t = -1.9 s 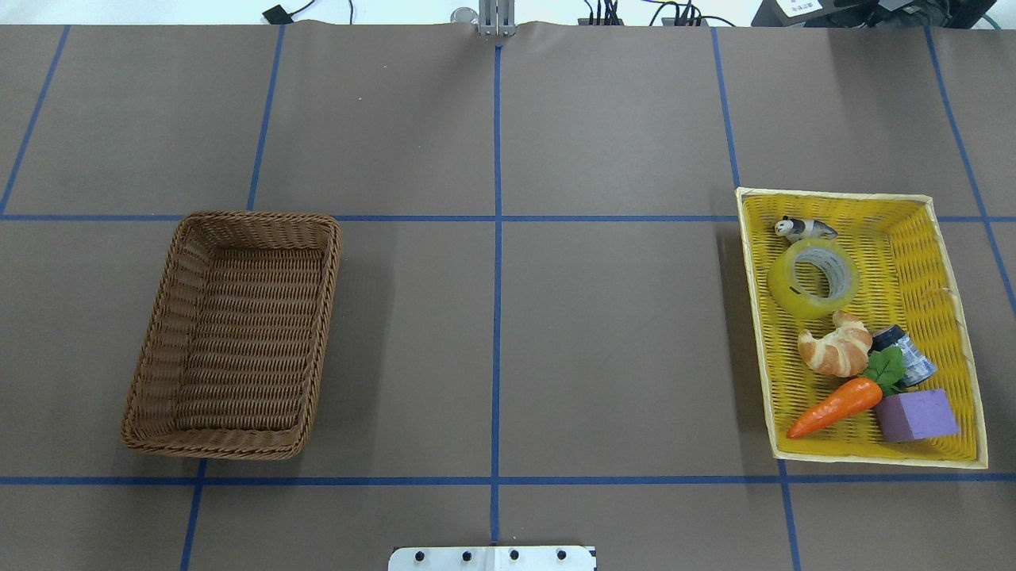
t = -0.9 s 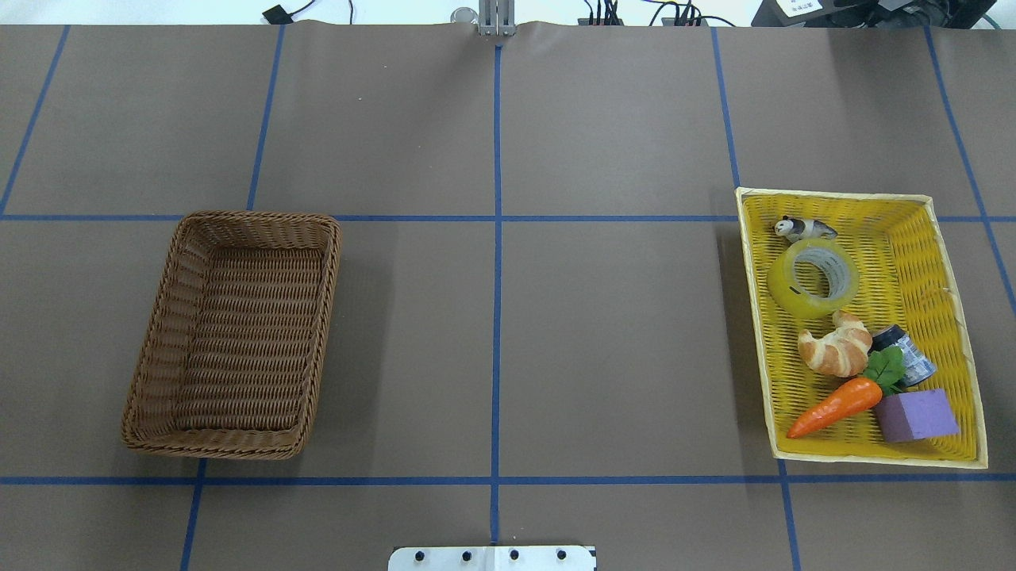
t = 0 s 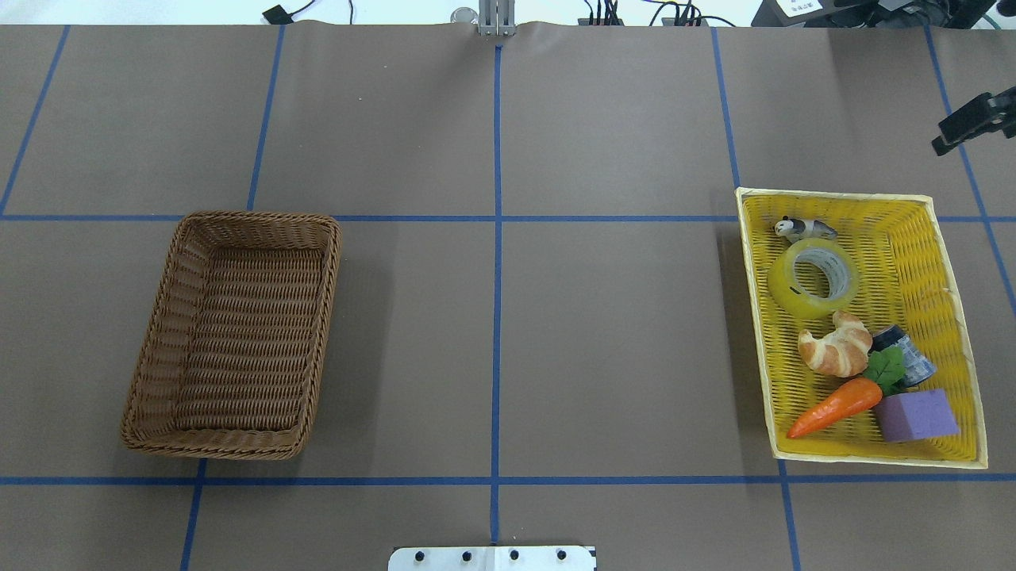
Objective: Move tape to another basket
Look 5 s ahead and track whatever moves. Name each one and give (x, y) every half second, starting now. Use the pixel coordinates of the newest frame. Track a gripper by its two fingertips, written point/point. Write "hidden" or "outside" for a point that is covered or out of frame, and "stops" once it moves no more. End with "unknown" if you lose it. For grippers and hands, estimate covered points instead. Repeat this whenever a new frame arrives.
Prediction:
yellow tape roll: (813, 278) (813, 278) (813, 278) (813, 278) (810, 276) (814, 251) (785, 182) (720, 136) (657, 131) (603, 174) (546, 229)
robot's left gripper: outside outside outside outside outside outside outside outside (11, 137)/(48, 103) (187, 141)/(201, 72) (365, 199)/(373, 118)
robot's right gripper: (932, 152)/(993, 136) (835, 203)/(888, 186) (817, 246)/(867, 229) (809, 267)/(857, 250) (822, 269)/(842, 261) (830, 253)/(841, 249) (816, 178)/(827, 176) (742, 126)/(754, 128) (682, 144)/(692, 151) (633, 189)/(641, 197) (572, 245)/(579, 253)

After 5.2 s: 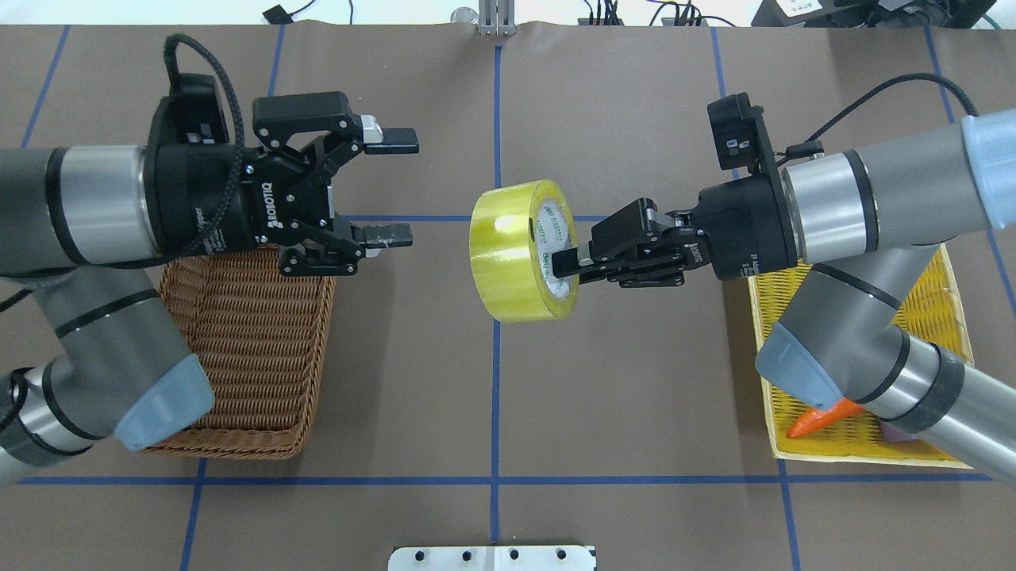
yellow tape roll: (524, 251) (505, 285) (491, 310) (484, 315) (478, 320) (401, 286) (321, 250) (243, 240) (211, 277) (222, 314) (247, 340)
robot's left gripper: (412, 228)/(418, 144) (458, 268)/(465, 183) (470, 279)/(477, 197) (484, 281)/(490, 226) (488, 278)/(490, 258) (446, 252)/(451, 234) (353, 204)/(363, 194) (269, 223)/(284, 220) (243, 281)/(260, 282) (255, 310)/(271, 311) (229, 288)/(280, 293)
robot's right gripper: (553, 265)/(561, 272) (532, 296)/(539, 302) (518, 321)/(525, 326) (512, 314)/(523, 324) (524, 282)/(550, 319) (674, 187)/(693, 215) (842, 110)/(875, 104) (958, 109)/(1006, 81) (1001, 175)/outside outside outside

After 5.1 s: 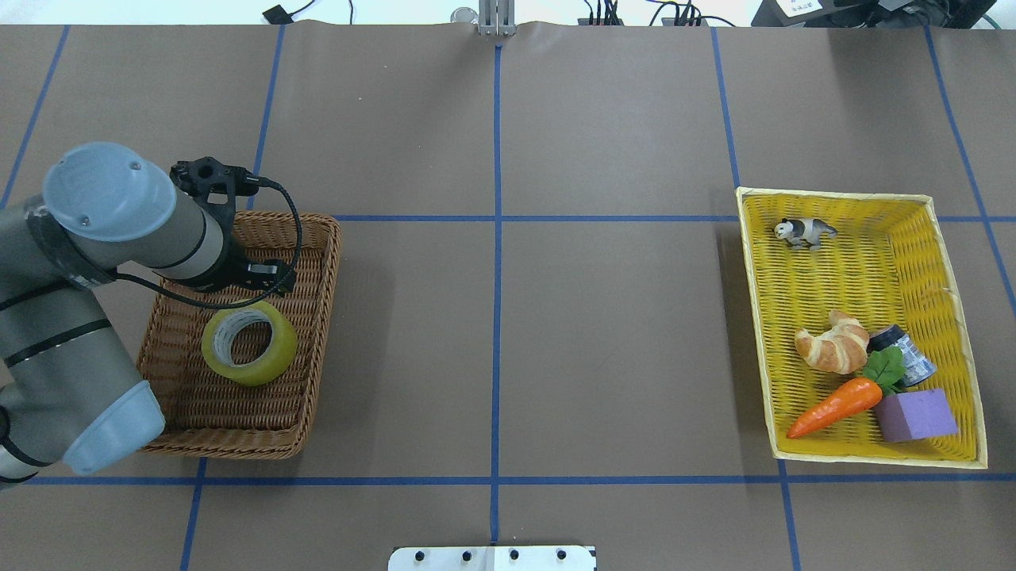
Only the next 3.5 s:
robot's left gripper: (222, 282)/(277, 287) (96, 202)/(165, 215) outside outside outside outside stops

